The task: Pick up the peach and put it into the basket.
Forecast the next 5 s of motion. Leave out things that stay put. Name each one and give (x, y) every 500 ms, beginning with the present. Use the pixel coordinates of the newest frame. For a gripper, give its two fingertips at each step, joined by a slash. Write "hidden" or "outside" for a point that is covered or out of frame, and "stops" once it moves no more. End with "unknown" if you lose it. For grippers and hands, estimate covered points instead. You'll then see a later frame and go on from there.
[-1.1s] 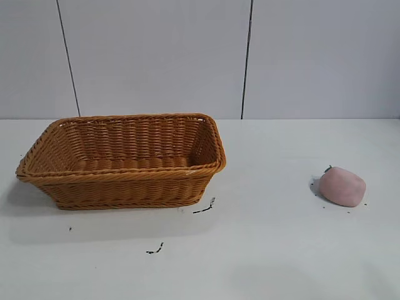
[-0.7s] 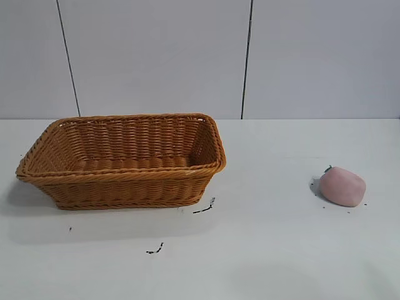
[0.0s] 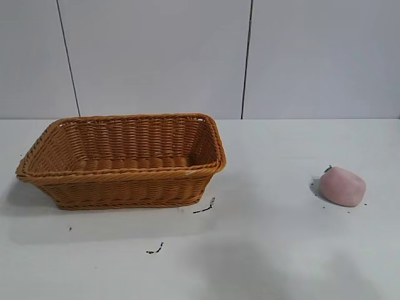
pink peach: (342, 186) (342, 186) (342, 186) (342, 186) (335, 134) (327, 68) (240, 78) (156, 135) (151, 157) (148, 164) (148, 164)
black robot gripper: outside (381, 109)/(399, 106) (333, 164)/(396, 163) (324, 187)/(380, 187) (322, 139)/(359, 135) (322, 73)/(338, 65) (236, 83)/(251, 74) (154, 141)/(166, 131) (136, 137)/(171, 126) (175, 103)/(227, 93) (274, 71)/(324, 67)

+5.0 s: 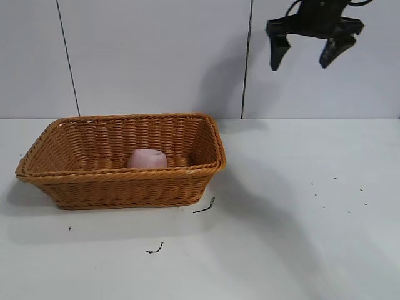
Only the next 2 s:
black robot gripper: (274, 71)/(324, 67) (319, 44)/(374, 47) (388, 18)/(399, 22) outside outside

